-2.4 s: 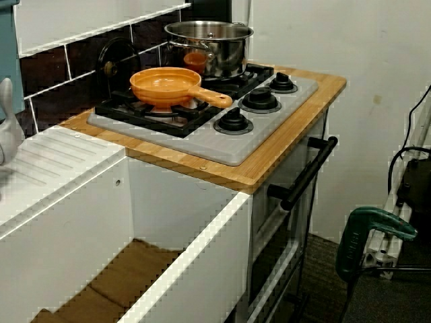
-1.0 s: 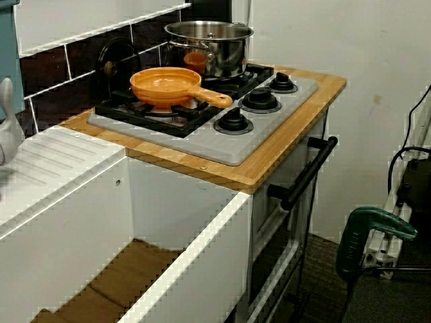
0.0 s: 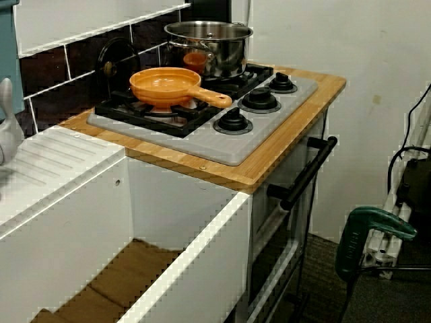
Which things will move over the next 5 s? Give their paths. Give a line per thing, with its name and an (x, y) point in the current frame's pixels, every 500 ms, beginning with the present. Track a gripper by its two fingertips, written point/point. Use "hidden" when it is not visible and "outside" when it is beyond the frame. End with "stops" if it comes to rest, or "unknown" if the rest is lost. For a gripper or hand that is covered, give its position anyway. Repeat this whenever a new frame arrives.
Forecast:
black robot gripper: outside outside outside (198, 35)/(211, 28) (198, 39)/(212, 33) (199, 45)/(212, 38) (198, 51)/(211, 44) (194, 58)/(207, 51) (195, 65)/(208, 57) (198, 65)/(211, 58) (200, 66)/(213, 58)

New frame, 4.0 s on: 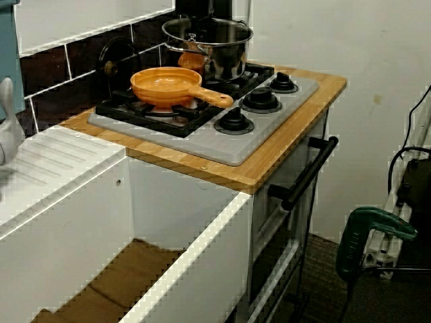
stainless steel pot: (207, 49) (211, 49) (214, 48) (219, 49) (226, 52) stops
black robot gripper: (195, 65)/(208, 57) (198, 65)/(211, 58) (200, 66)/(213, 58) (203, 66)/(217, 59) (207, 67)/(220, 59) (211, 67)/(224, 60) (217, 69)/(226, 62) (222, 64)/(228, 58) (222, 40)/(228, 34) (223, 16)/(228, 10) outside

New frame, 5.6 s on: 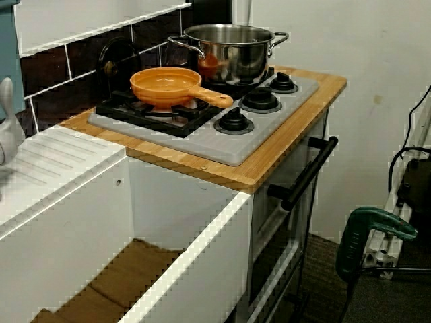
red chili pepper: hidden hidden hidden (176, 15) (169, 28) (165, 42) (164, 55) (163, 69) (161, 77) stops
black robot gripper: outside outside outside (165, 26)/(175, 20) (158, 40)/(168, 33) (157, 49)/(169, 42) (159, 57)/(174, 49) (162, 64)/(179, 56) (163, 68)/(182, 60) outside outside

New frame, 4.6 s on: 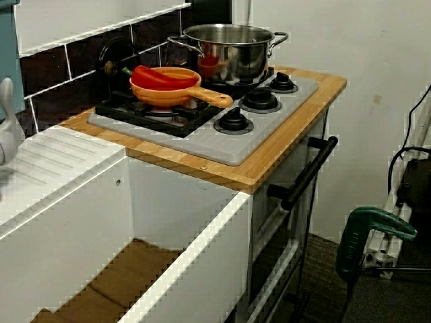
stainless steel pot: (228, 54) (228, 54) (228, 54) (228, 54) (228, 54) (228, 54) (228, 54) (225, 53) (219, 51) (212, 49) (210, 48)
black robot gripper: outside outside outside outside (271, 32)/(284, 34) (267, 43)/(279, 46) (262, 54)/(274, 57) (253, 60)/(265, 64) (243, 61)/(256, 65) (238, 59)/(253, 62) (230, 56)/(248, 56)

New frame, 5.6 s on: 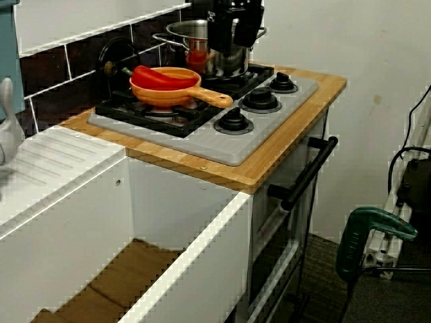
black robot gripper: (219, 52)/(243, 46) (181, 43)/(206, 36) (170, 41)/(188, 37) (167, 40)/(177, 40) (172, 41)/(182, 40) (177, 41)/(187, 40) (182, 41)/(191, 40) (185, 41)/(194, 40) (187, 40)/(197, 37) (189, 36)/(202, 31) (185, 35)/(202, 27)

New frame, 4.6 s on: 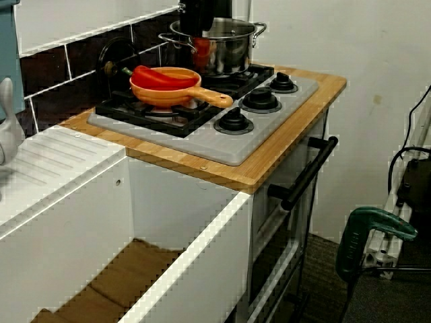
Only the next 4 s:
black robot gripper: (190, 36)/(203, 30) (184, 34)/(202, 27) (176, 35)/(197, 27) (166, 41)/(188, 34) (157, 57)/(179, 48) (148, 72)/(170, 63) (150, 78)/(171, 69) (154, 82)/(174, 73) (156, 85)/(176, 75)

